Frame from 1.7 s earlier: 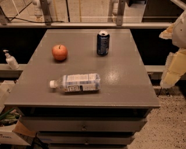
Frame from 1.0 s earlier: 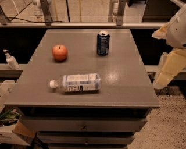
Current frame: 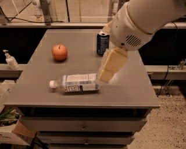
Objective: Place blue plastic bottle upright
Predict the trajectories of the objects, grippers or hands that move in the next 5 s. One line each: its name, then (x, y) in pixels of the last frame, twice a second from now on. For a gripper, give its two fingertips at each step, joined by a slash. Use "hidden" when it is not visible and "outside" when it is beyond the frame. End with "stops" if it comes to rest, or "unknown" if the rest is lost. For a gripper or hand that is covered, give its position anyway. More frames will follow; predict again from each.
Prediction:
clear plastic bottle with blue and white label: (77, 83) (77, 83) (77, 83) (77, 83) (77, 83) (77, 83) (76, 84) (77, 82) (81, 76) (85, 70) (90, 62)
robot gripper with yellow fingers: (101, 84)/(103, 30) (80, 86)/(85, 34) (69, 89)/(75, 41) (66, 93)/(70, 49) (67, 97)/(70, 56) (68, 101)/(71, 62) (67, 98)/(69, 72) (67, 92)/(68, 77) (71, 83)/(73, 69) (74, 74)/(77, 62) (79, 64)/(83, 54)

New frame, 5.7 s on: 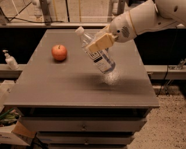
clear plastic bottle with blue and white label: (97, 52) (99, 49) (101, 50) (104, 52) (103, 52) (110, 55) (118, 56) (120, 55) (120, 56) (119, 60) (118, 61)
robot gripper with yellow fingers: (87, 49)/(90, 42) (91, 47)/(94, 39) (95, 48)/(98, 40) (99, 50)/(102, 42) (99, 50)/(101, 41) (108, 55)/(110, 46) (117, 56)/(119, 47) (119, 56)/(121, 46) (120, 58)/(121, 47) (119, 62)/(120, 50) (119, 63)/(120, 51)

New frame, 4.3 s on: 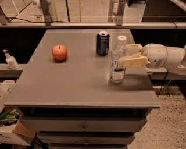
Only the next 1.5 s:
robot gripper with yellow fingers: (119, 61)/(120, 50) (119, 62)/(120, 51) (120, 64)/(121, 48) (121, 65)/(124, 44)

